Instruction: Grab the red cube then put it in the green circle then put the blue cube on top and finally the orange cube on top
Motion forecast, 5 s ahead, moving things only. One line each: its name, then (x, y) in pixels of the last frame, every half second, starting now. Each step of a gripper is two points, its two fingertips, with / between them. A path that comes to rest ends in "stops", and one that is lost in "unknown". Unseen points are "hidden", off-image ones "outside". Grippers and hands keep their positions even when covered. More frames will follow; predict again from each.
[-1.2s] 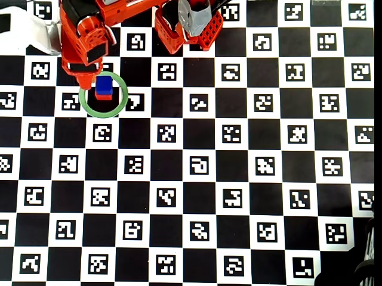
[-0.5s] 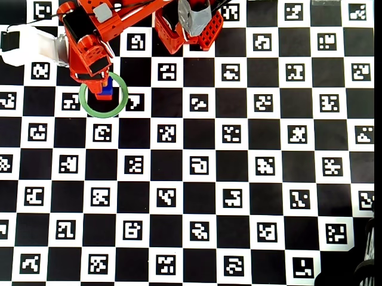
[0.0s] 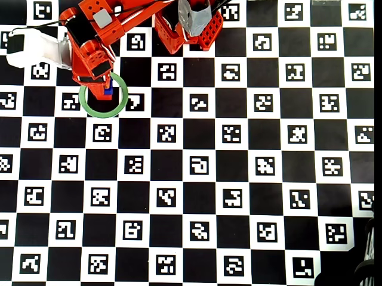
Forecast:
red robot gripper: (100, 95)/(98, 73) (101, 95)/(99, 74) (102, 96)/(100, 74) (103, 100)/(100, 75) (104, 105)/(101, 75) (105, 110)/(101, 75) (101, 107)/(99, 70) (99, 112)/(102, 75) (127, 120)/(131, 97) (157, 124)/(157, 114) (173, 125)/(167, 121)

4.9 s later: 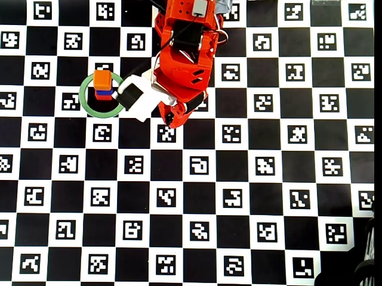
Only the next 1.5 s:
red robot gripper: (172, 127)/(167, 122) (180, 114)/(174, 113) (186, 105)/(180, 105) (188, 102)/(182, 102)

